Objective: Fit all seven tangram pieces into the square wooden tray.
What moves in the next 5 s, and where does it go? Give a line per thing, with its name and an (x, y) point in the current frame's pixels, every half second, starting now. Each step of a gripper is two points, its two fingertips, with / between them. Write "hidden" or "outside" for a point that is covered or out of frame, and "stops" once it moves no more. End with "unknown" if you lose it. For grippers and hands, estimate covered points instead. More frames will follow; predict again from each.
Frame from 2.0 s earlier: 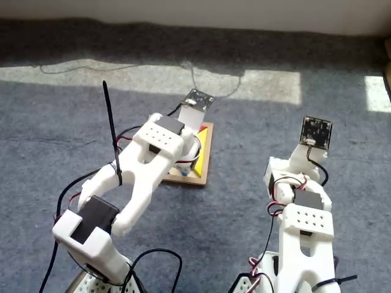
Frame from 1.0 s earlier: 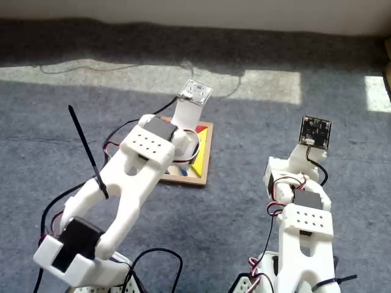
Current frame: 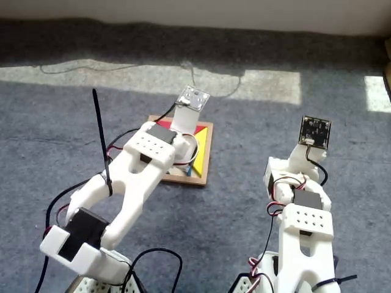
blue triangle piece: (184, 164) hidden (176, 158) (176, 158) hidden hidden hidden (176, 157) hidden hidden hidden
left gripper: (177, 164)/(182, 166) (183, 168)/(189, 170) (172, 156)/(177, 158) (168, 164)/(173, 166) (168, 168)/(174, 170) (170, 170)/(175, 172) (165, 169)/(171, 171) (161, 168)/(166, 170) (165, 166)/(171, 167) (170, 163)/(175, 165) (166, 162)/(172, 163)

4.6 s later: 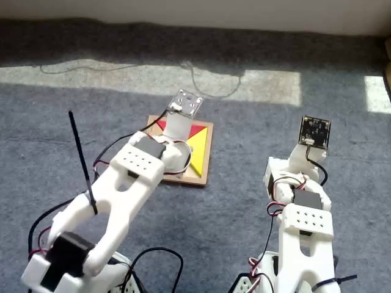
orange parallelogram piece: hidden hidden hidden (299, 197) (299, 197) (299, 197) (302, 192) (258, 150) (200, 143) (180, 158) (179, 162)
left gripper: (170, 163)/(176, 165) (165, 161)/(171, 163) (160, 160)/(166, 161) (156, 158)/(162, 160) (156, 158)/(162, 160) (156, 158)/(162, 160) (142, 153)/(147, 154) (89, 151)/(95, 151) (77, 182)/(82, 181) (68, 190)/(74, 189) (70, 189)/(76, 188)
right gripper: (285, 187)/(291, 188) (286, 190)/(300, 190) (288, 194)/(308, 191) (289, 197)/(315, 193) (290, 198)/(312, 193) (290, 199)/(309, 194) (294, 194)/(312, 189) (252, 154)/(267, 146) (196, 150)/(206, 136) (177, 165)/(185, 151) (175, 169)/(183, 155)

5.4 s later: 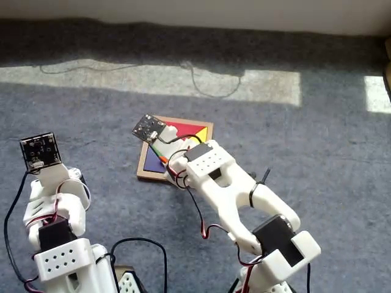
orange parallelogram piece: (177, 165) (178, 164) (179, 163) (181, 159) (184, 155) (184, 155) (182, 163) (181, 167) stops
right gripper: (174, 172)/(181, 158) (175, 171)/(182, 157) (176, 169)/(183, 156) (177, 166)/(185, 153) (180, 162)/(188, 148) (181, 162)/(189, 148) (179, 170)/(186, 156) (178, 174)/(185, 161) (178, 175)/(186, 161) (179, 175)/(187, 161) (179, 175)/(189, 159)

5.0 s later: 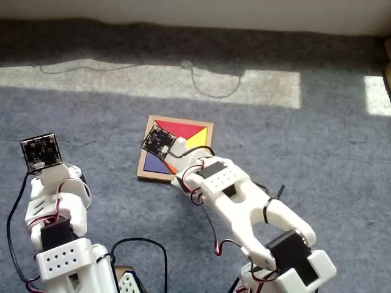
left gripper: (72, 187)/(78, 186) (76, 187)/(81, 186) (91, 186)/(97, 186) (116, 189)/(122, 190) (121, 190)/(127, 191) (112, 200)/(118, 200) (110, 200)/(115, 200) (108, 200)/(113, 201) stops
right gripper: (179, 175)/(189, 159) (187, 167)/(198, 155) (208, 149)/(213, 147) (242, 149)/(247, 148) (247, 182)/(252, 181) (254, 211)/(260, 211) stops

